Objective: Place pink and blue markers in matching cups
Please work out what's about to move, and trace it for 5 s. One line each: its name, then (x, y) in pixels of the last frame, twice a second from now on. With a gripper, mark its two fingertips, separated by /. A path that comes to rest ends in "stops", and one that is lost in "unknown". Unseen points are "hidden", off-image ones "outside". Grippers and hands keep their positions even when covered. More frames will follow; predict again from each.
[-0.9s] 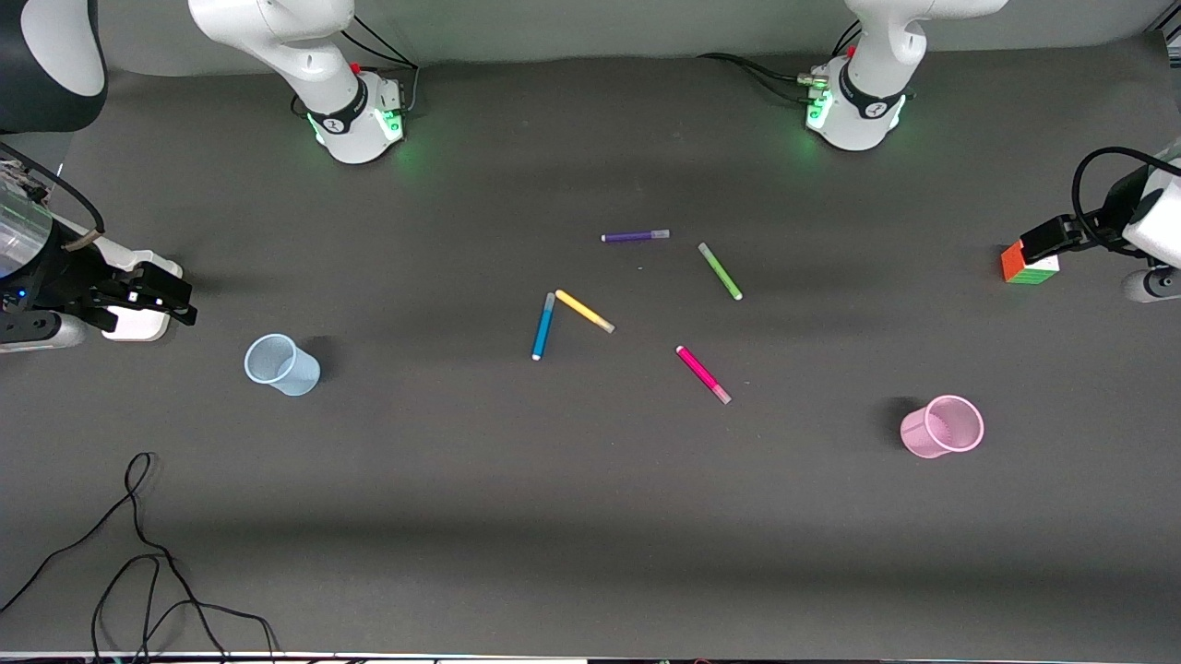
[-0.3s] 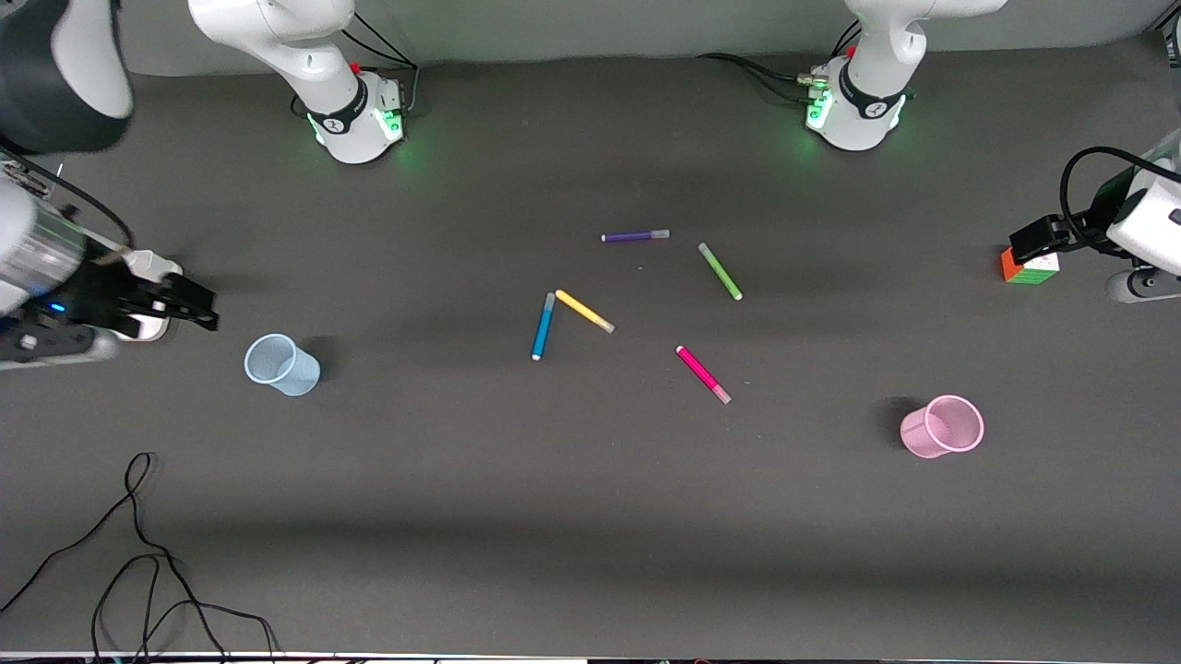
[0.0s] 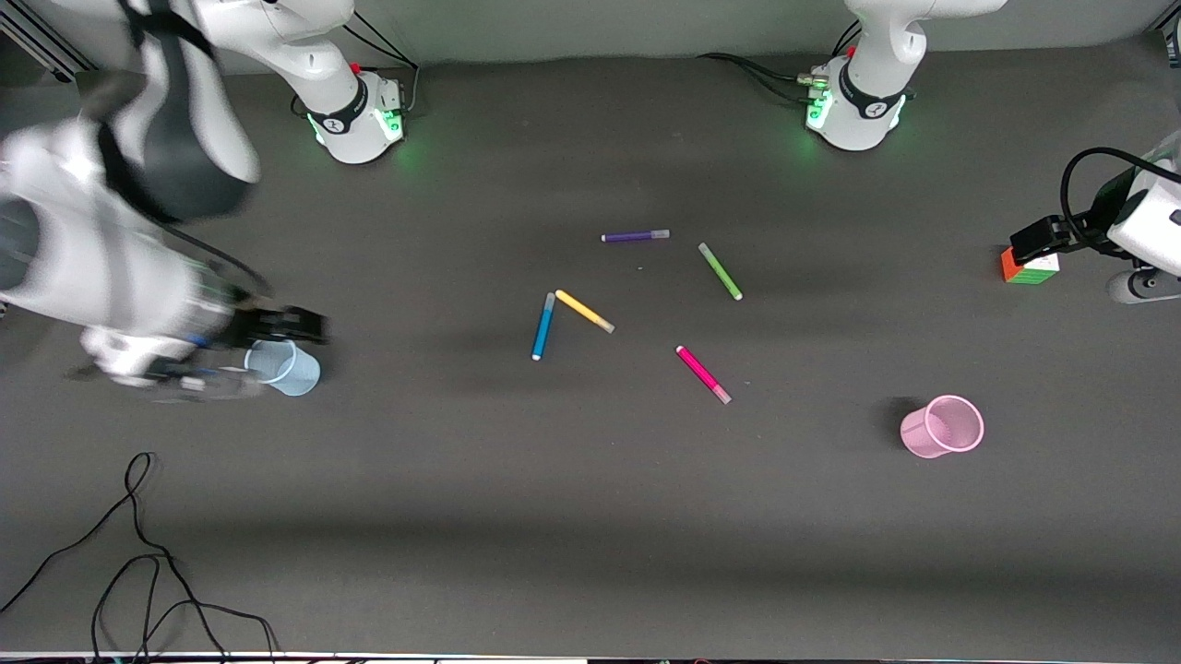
blue marker: (543, 326) (543, 326) (543, 326) (543, 326) (550, 328) (463, 345) (362, 363) (295, 369) (254, 368) (242, 363) (244, 364)
pink marker: (703, 374) (703, 374) (703, 374) (703, 374) (703, 374) (703, 374) (703, 374) (703, 374) (703, 374) (701, 374) (737, 368)
robot's left gripper: (1017, 258)/(1095, 248) (991, 274)/(1064, 265) (853, 330)/(915, 320) (735, 360)/(786, 341) (696, 380)/(734, 350) (684, 384)/(717, 351) (681, 380)/(708, 353) (684, 369)/(695, 359) (682, 368)/(693, 357) (682, 364)/(688, 358) (712, 359)/(719, 353)
robot's right gripper: (258, 342)/(320, 338) (459, 332)/(510, 342) (503, 354)/(545, 369) (521, 349)/(556, 361) (539, 350)/(548, 353) (516, 355)/(525, 357) (345, 392)/(356, 392) (243, 404)/(255, 403) (243, 380)/(254, 378) (226, 373)/(237, 372) (224, 375)/(236, 373)

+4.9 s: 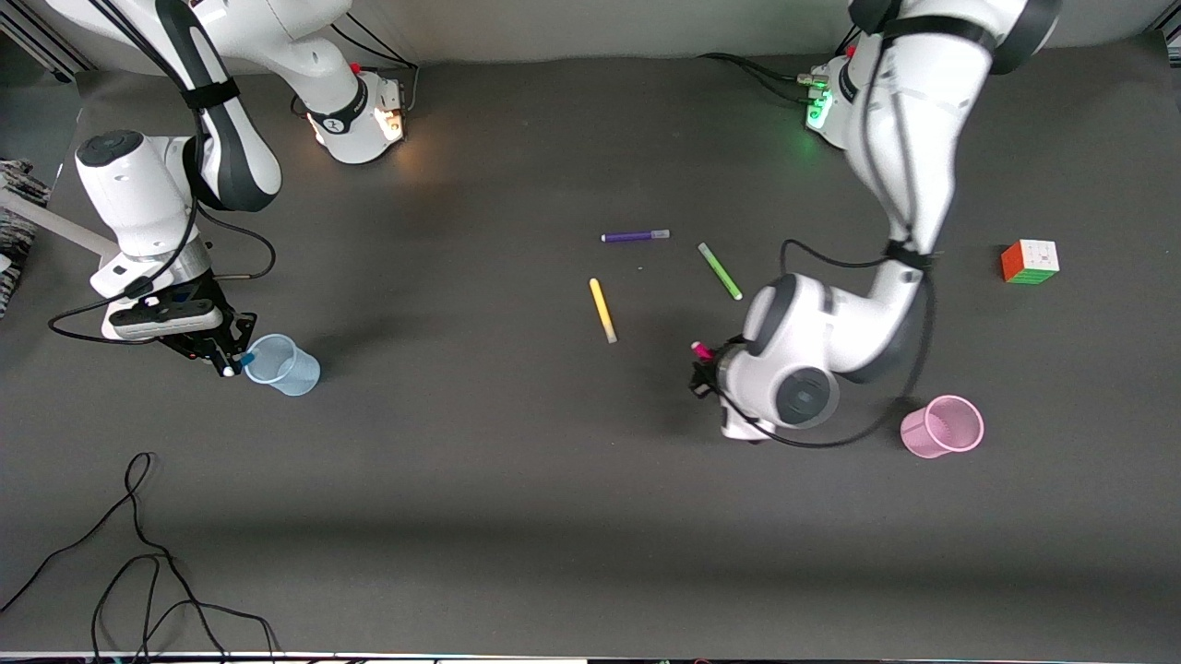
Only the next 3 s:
blue marker: (242, 363) (264, 368) stops
pink marker: (720, 369) (870, 359) (947, 366) (959, 383) (953, 399) (941, 417) (939, 421)
robot's left gripper: (702, 361)/(709, 354) (841, 349)/(849, 342) (954, 352)/(961, 347) (948, 370)/(952, 364) (944, 386)/(947, 381) (940, 394)/(947, 383) (961, 397)/(991, 374)
robot's right gripper: (225, 374)/(236, 372) (221, 378)/(247, 375) (198, 364)/(257, 357) (114, 256)/(184, 253) (87, 233)/(155, 232) stops

